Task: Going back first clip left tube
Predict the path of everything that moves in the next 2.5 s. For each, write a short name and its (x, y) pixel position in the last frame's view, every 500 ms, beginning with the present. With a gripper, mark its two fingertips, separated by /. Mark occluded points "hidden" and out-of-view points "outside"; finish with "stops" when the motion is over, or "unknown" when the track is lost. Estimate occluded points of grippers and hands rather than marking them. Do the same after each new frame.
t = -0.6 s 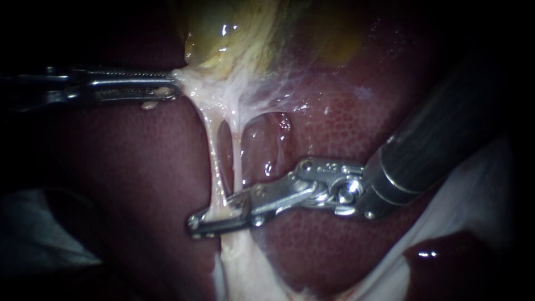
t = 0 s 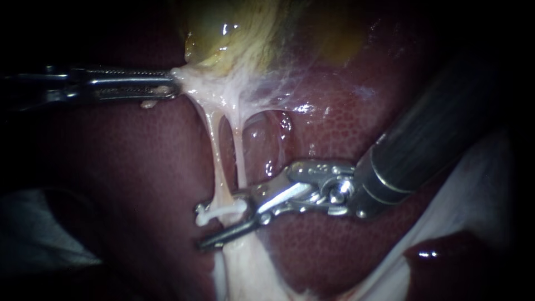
white surgical clip: (222, 212) (222, 207) (222, 203) (222, 202) (227, 209) (234, 218)
gallbladder with two tubes: (231, 74) (231, 73) (231, 73) (231, 73) (235, 76) (242, 80)
left gripper: (181, 74)/(180, 89) (180, 75)/(179, 89) (179, 75)/(178, 89) (178, 76)/(177, 90) (189, 86)/(188, 100) (206, 100)/(204, 114)
right gripper: (198, 208)/(198, 245) (218, 193)/(219, 235) (238, 178)/(241, 224) (284, 157)/(285, 209) (314, 147)/(314, 198) (318, 148)/(318, 199)

